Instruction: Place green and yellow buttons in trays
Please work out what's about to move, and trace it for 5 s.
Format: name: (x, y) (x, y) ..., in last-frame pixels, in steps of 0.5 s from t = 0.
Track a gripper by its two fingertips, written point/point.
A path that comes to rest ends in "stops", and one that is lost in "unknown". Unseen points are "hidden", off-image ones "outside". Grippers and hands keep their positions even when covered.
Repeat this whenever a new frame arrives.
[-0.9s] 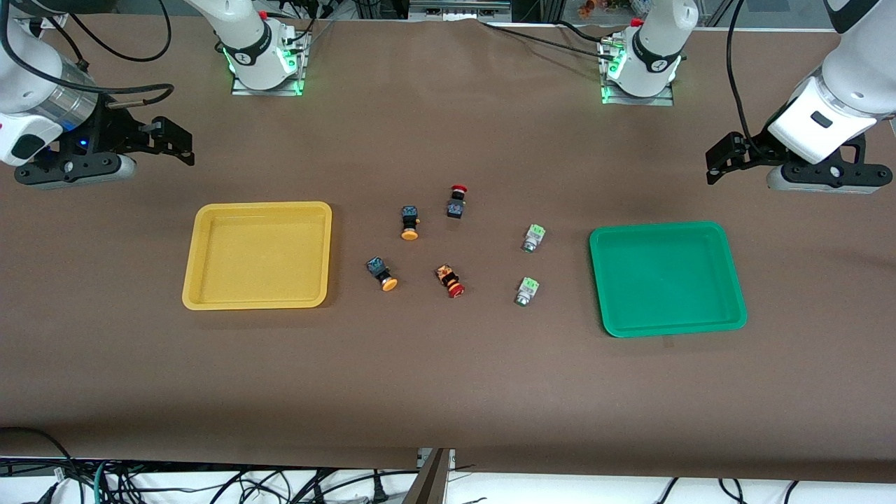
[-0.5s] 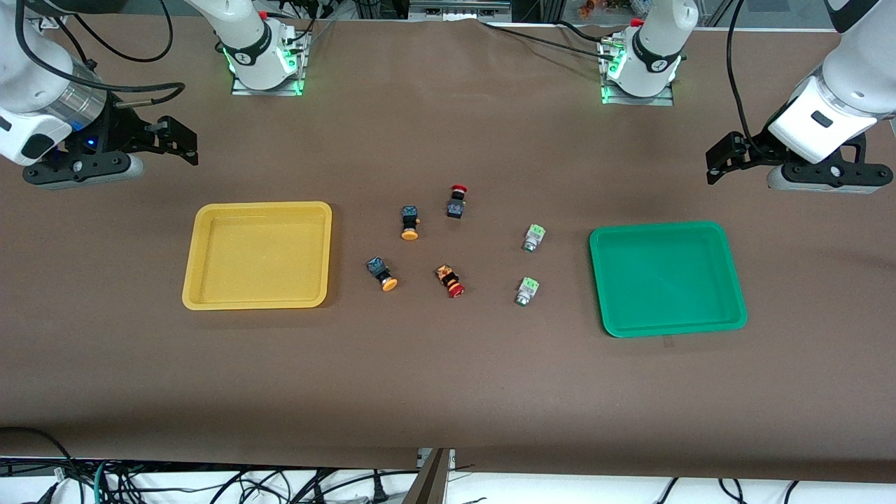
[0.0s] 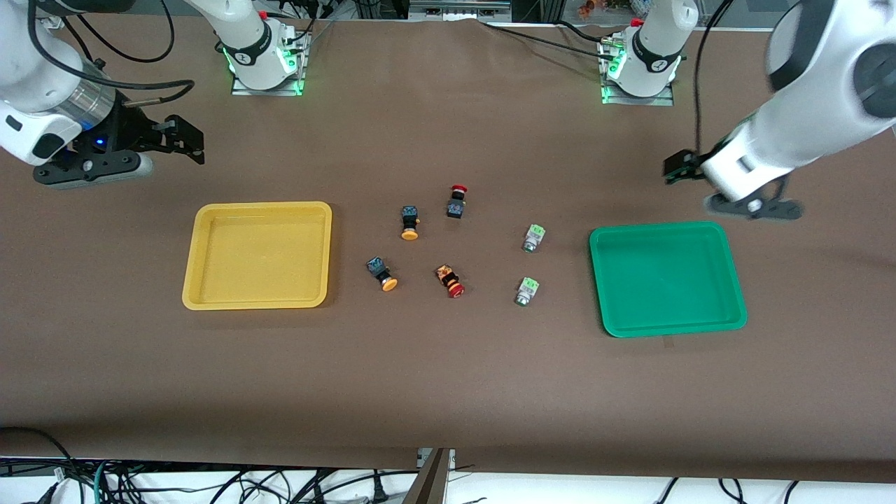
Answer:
green button: (526, 291) (526, 291) hidden hidden hidden hidden hidden hidden hidden (622, 273) (622, 273)
robot's left gripper: (670, 179)/(720, 185) (558, 248)/(599, 261) (507, 286)/(542, 303) (512, 285)/(535, 297) (531, 278)/(545, 286) (620, 267)/(636, 274) (602, 264)/(628, 278) (522, 220)/(556, 237) (516, 233)/(546, 249) (529, 239)/(542, 245) (619, 246)/(634, 255)
robot's right gripper: (147, 169)/(200, 160) (163, 170)/(216, 160) (180, 174)/(232, 162) (248, 204)/(293, 189) (324, 252)/(361, 236) (364, 270)/(397, 254) (367, 274)/(396, 261) (363, 273)/(378, 266) (269, 269)/(286, 263) (249, 263)/(265, 259) (243, 261)/(280, 253)

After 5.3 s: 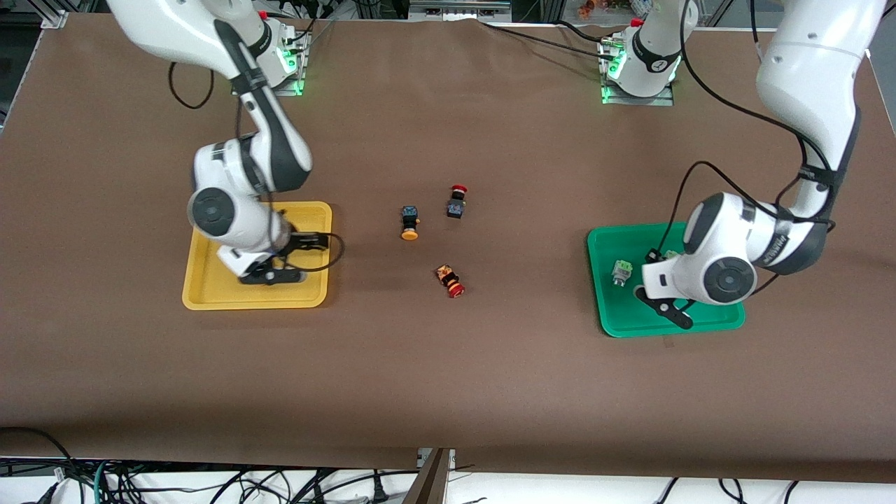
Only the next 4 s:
yellow button with black body: (409, 223) (409, 223) hidden hidden hidden hidden hidden (304, 260) (304, 260)
robot's left gripper: (657, 265)/(671, 274) (659, 278)/(677, 294) (668, 249)/(708, 278) (697, 217)/(754, 233) (719, 196)/(773, 198) (712, 191)/(764, 193) stops
robot's right gripper: (286, 248)/(323, 247) (375, 215)/(409, 223) (393, 209)/(426, 218) (401, 213)/(419, 218) (393, 219)/(408, 222) (303, 244)/(320, 243) (291, 250)/(312, 249) (258, 257)/(297, 256) (218, 215)/(264, 212)

